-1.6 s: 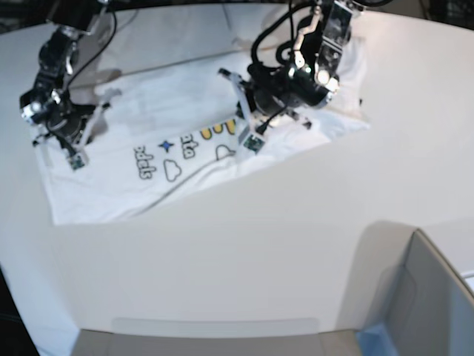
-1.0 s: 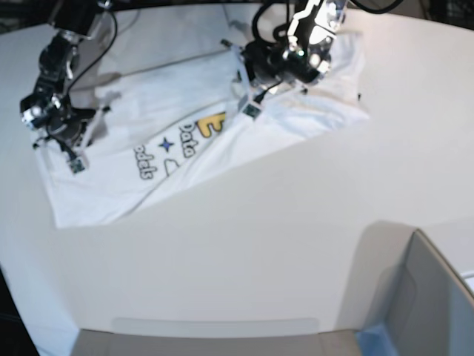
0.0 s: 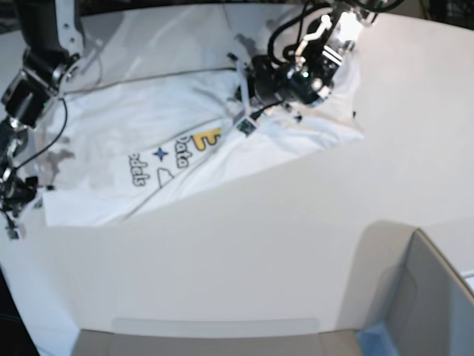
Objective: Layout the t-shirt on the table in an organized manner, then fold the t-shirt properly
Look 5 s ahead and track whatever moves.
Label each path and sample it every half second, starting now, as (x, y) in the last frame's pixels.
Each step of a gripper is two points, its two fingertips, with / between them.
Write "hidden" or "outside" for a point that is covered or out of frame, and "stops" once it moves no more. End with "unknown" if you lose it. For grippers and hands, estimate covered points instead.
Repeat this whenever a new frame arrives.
white printed t-shirt: (184, 136) (188, 137) (193, 138) (208, 148) (216, 151) (218, 151) (221, 150) (223, 149) (226, 147) (230, 145) (232, 145)
robot's left gripper: (252, 79)/(251, 78) (253, 79)/(251, 78) (260, 81)/(259, 79) (285, 94)/(284, 93) (293, 94)/(292, 93) (290, 95)/(289, 94) (294, 113)/(293, 112) (309, 118)/(308, 118) (307, 124)/(302, 123) (294, 146)/(279, 139) (365, 190)/(351, 190)
robot's right gripper: (39, 204)/(30, 204) (48, 235)/(40, 235) (42, 213)/(35, 212) (46, 210)/(39, 208) (64, 207)/(57, 206) (70, 209)/(70, 209) (56, 202)/(56, 202) (53, 195)/(52, 195) (63, 198)/(62, 198) (66, 196)/(65, 196) (66, 195)/(66, 195)

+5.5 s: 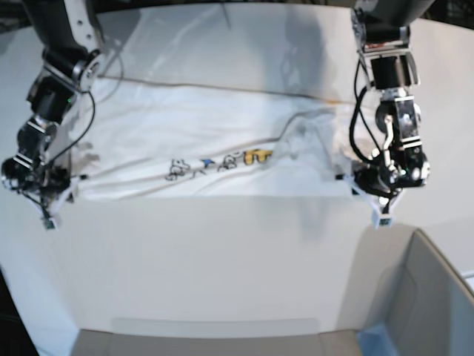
white printed t-shirt: (232, 145) (233, 146) (236, 147) (236, 147) (236, 147) (236, 147) (236, 148) (236, 155) (238, 151) (242, 145) (245, 142)
robot's left gripper: (360, 181)/(346, 180) (352, 183)/(348, 183) (376, 194)/(372, 194) (387, 195)/(365, 194) (385, 193)/(365, 192) (379, 183)/(363, 183) (366, 188)/(364, 188) (392, 199)/(390, 199) (393, 199)/(391, 199) (394, 198)/(392, 198) (400, 189)/(398, 189)
robot's right gripper: (66, 195)/(66, 195) (66, 195)/(65, 195) (65, 195)/(64, 195) (65, 195)/(64, 195) (65, 195)/(64, 195) (65, 195)/(64, 195) (65, 195)/(64, 195) (66, 207)/(65, 207) (63, 187)/(62, 187) (62, 169)/(61, 169) (59, 175)/(59, 175)

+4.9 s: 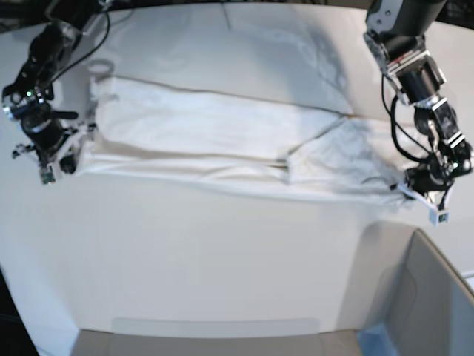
white printed t-shirt: (245, 143) (247, 138) (248, 134) (248, 135) (247, 135) (241, 133) (241, 135) (241, 144) (242, 162) (232, 165) (232, 165)
robot's left gripper: (402, 194)/(400, 194) (400, 188)/(398, 188) (399, 185)/(397, 185) (416, 192)/(400, 193) (416, 185)/(399, 187) (411, 176)/(394, 178) (410, 170)/(393, 171) (412, 173)/(394, 173) (408, 155)/(390, 154) (374, 148)/(354, 143) (336, 136)/(317, 132)
robot's right gripper: (67, 171)/(66, 171) (62, 155)/(62, 155) (73, 124)/(72, 124) (73, 129)/(73, 129) (76, 125)/(69, 127) (56, 134)/(44, 136) (134, 117)/(122, 124) (131, 115)/(120, 121) (120, 161)/(109, 167) (113, 171)/(103, 176) (113, 171)/(103, 176)

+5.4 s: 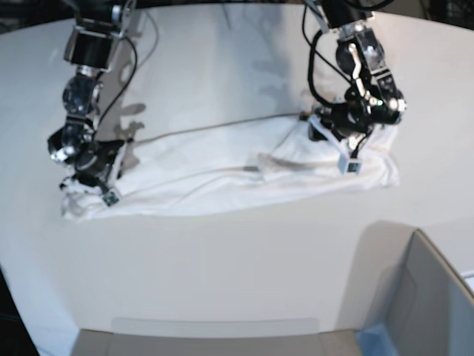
white printed t-shirt: (232, 165) (230, 168) (231, 167) (232, 166) (233, 166) (235, 164) (236, 163) (233, 165) (233, 163) (227, 153) (229, 153)
robot's left gripper: (326, 137)/(308, 134) (313, 145)/(303, 144) (314, 143)/(312, 142) (328, 142)/(315, 140) (323, 149)/(321, 149) (340, 146)/(337, 145) (322, 113)/(320, 112) (366, 147)/(365, 147) (336, 117)/(335, 117) (336, 119)/(335, 119) (349, 120)/(348, 120)
robot's right gripper: (113, 170)/(103, 175) (113, 170)/(103, 176) (113, 170)/(103, 176) (113, 170)/(103, 176) (113, 170)/(103, 176) (113, 170)/(103, 175) (113, 170)/(102, 175) (113, 170)/(103, 175) (113, 169)/(103, 175) (113, 148)/(102, 154) (105, 171)/(92, 176)

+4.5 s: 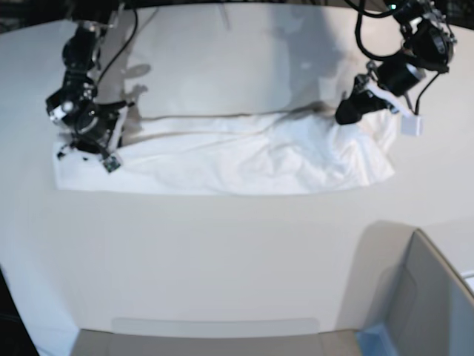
robot's left gripper: (336, 119)/(335, 119) (349, 120)/(348, 120) (370, 121)/(370, 121) (370, 129)/(370, 129) (368, 158)/(368, 160) (372, 182)/(372, 184) (388, 158)/(383, 165) (353, 138)/(340, 144) (358, 144)/(347, 151) (358, 137)/(345, 141) (359, 131)/(347, 136)
robot's right gripper: (113, 148)/(102, 154) (105, 171)/(92, 176) (95, 152)/(84, 155) stops

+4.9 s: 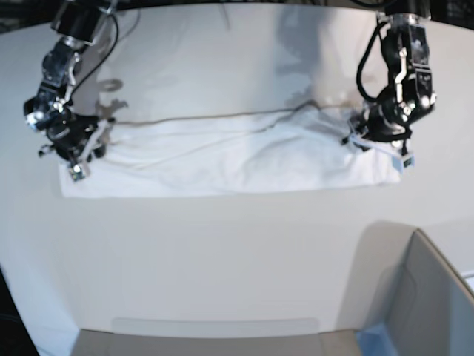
white printed t-shirt: (233, 154) (233, 154) (234, 154) (234, 153) (233, 153) (233, 153) (233, 153) (233, 153) (234, 153) (235, 153) (222, 151)
robot's left gripper: (359, 133)/(346, 138) (357, 135)/(354, 137) (357, 158)/(355, 159) (378, 150)/(375, 152) (382, 174)/(379, 176) (340, 152)/(337, 153) (339, 148)/(336, 149) (339, 143)/(335, 144) (327, 140)/(324, 141) (317, 138)/(313, 138) (318, 138)/(315, 139)
robot's right gripper: (96, 154)/(85, 157) (96, 154)/(85, 157) (96, 154)/(85, 157) (96, 154)/(86, 157) (94, 155)/(83, 159) (67, 178)/(55, 179) (51, 144)/(36, 144) (33, 156)/(20, 152) (51, 152)/(38, 149) (74, 155)/(61, 153) (71, 158)/(69, 158)

